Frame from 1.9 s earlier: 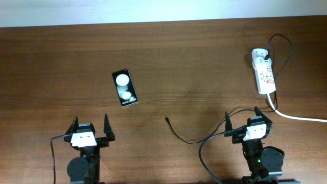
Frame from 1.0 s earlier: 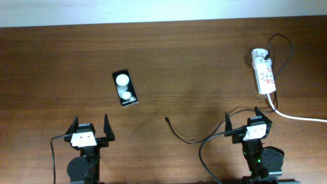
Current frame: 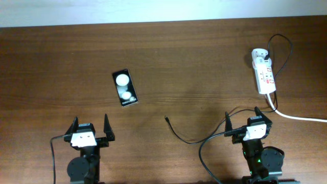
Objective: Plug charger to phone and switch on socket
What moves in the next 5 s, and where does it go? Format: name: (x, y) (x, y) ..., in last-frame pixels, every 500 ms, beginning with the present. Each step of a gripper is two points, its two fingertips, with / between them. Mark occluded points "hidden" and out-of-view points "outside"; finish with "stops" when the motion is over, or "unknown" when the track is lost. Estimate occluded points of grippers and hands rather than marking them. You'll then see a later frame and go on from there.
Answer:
robot's left gripper: (78, 118)/(105, 115) (78, 118)/(105, 115) (78, 118)/(105, 115) (78, 118)/(105, 115) (78, 118)/(105, 115) (78, 118)/(105, 115) (78, 118)/(105, 115) (84, 103)/(115, 111) (116, 79)/(116, 79) (110, 82)/(135, 81) (117, 87)/(139, 85)

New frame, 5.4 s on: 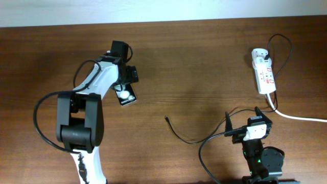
black Galaxy phone: (124, 87) (137, 96) (144, 101) (153, 101) (159, 102) (143, 102) (144, 103) (146, 103) (145, 103) stops
robot's left gripper: (112, 83)/(133, 78) (126, 98)/(144, 96) (131, 97)/(153, 97) (144, 101)/(162, 101) (148, 99)/(169, 102) (132, 99)/(152, 99) (136, 104)/(155, 106) (137, 102)/(159, 100) (135, 100)/(156, 99) (133, 99)/(155, 98) (135, 98)/(151, 97)

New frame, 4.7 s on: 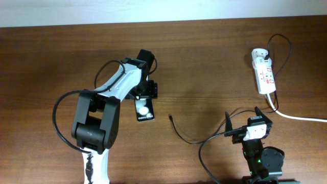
black Galaxy phone: (144, 104) (143, 103) (142, 103) (143, 104) (142, 105) (141, 104) (144, 98) (156, 86) (157, 76) (156, 66) (154, 66)
robot's left gripper: (134, 98)/(153, 98) (135, 98)/(151, 97) (135, 98)/(151, 96) (136, 98)/(152, 96) (136, 99)/(151, 97) (134, 99)/(149, 97) (101, 73)/(125, 67) (81, 81)/(106, 72) (122, 66)/(139, 68) (157, 57)/(159, 66) (162, 61)/(165, 66)
robot's right gripper: (227, 113)/(255, 108) (227, 113)/(255, 108) (225, 114)/(252, 107) (222, 88)/(246, 84) (146, 107)/(159, 103) (138, 111)/(143, 111) (145, 102)/(145, 102) (163, 98)/(163, 98) (162, 94)/(162, 94) (160, 77)/(160, 77) (158, 80)/(158, 80)

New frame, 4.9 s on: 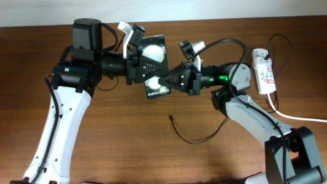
black Galaxy phone: (155, 67) (152, 64) (149, 108) (168, 105) (176, 102) (177, 101) (178, 102) (178, 104) (176, 103) (169, 100) (153, 95)
robot's left gripper: (164, 63)/(166, 67) (160, 61)/(161, 61) (155, 105)/(156, 105) (183, 102)/(183, 101) (183, 101)/(183, 100) (182, 100)/(182, 99) (181, 100)/(181, 99) (179, 102)/(179, 102) (177, 100)/(177, 100) (170, 100)/(171, 98) (153, 93)/(153, 92)
robot's right gripper: (159, 81)/(159, 81) (158, 78)/(156, 72) (186, 86)/(200, 96) (192, 92)/(210, 100) stops

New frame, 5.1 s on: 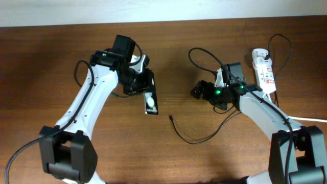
black Galaxy phone: (150, 94) (147, 89) (159, 89) (158, 84) (154, 81) (147, 82) (134, 82) (134, 82) (134, 82) (134, 82) (134, 79)
black charger cable: (246, 111) (246, 111) (246, 111) (246, 111) (246, 111) (246, 111) (246, 111) (251, 111) (258, 112) (258, 112) (244, 109)
robot's left gripper: (154, 90)/(154, 90) (150, 85)/(150, 85) (165, 88)/(165, 88) (164, 80)/(164, 80) (162, 78)/(162, 78) (158, 81)/(158, 81) (140, 79)/(140, 79) (140, 79)/(140, 79) (140, 79)/(140, 79) (140, 79)/(140, 79) (147, 78)/(147, 78)
robot's right gripper: (192, 92)/(210, 100) (192, 92)/(210, 100) (192, 92)/(210, 100) (192, 92)/(210, 100) (192, 92)/(210, 100) (193, 103)/(200, 106) (165, 133)/(177, 131) (186, 122)/(188, 122) (183, 119)/(192, 119) (185, 115)/(188, 115) (164, 121)/(164, 120)

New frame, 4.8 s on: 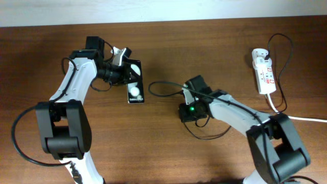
black Galaxy phone: (134, 82) (133, 75) (130, 75) (128, 73) (129, 65) (131, 65) stops
black charger cable: (258, 111) (225, 105) stops
robot's left gripper: (141, 79)/(141, 79) (141, 71)/(141, 71) (146, 72)/(147, 72) (134, 70)/(135, 70) (135, 61)/(135, 61) (137, 61)/(137, 61) (138, 62)/(138, 62) (143, 64)/(143, 64) (139, 63)/(139, 63) stops
robot's right gripper: (181, 117)/(181, 117) (133, 124)/(133, 124) (139, 111)/(139, 111) (136, 109)/(136, 109) (140, 98)/(140, 98) stops

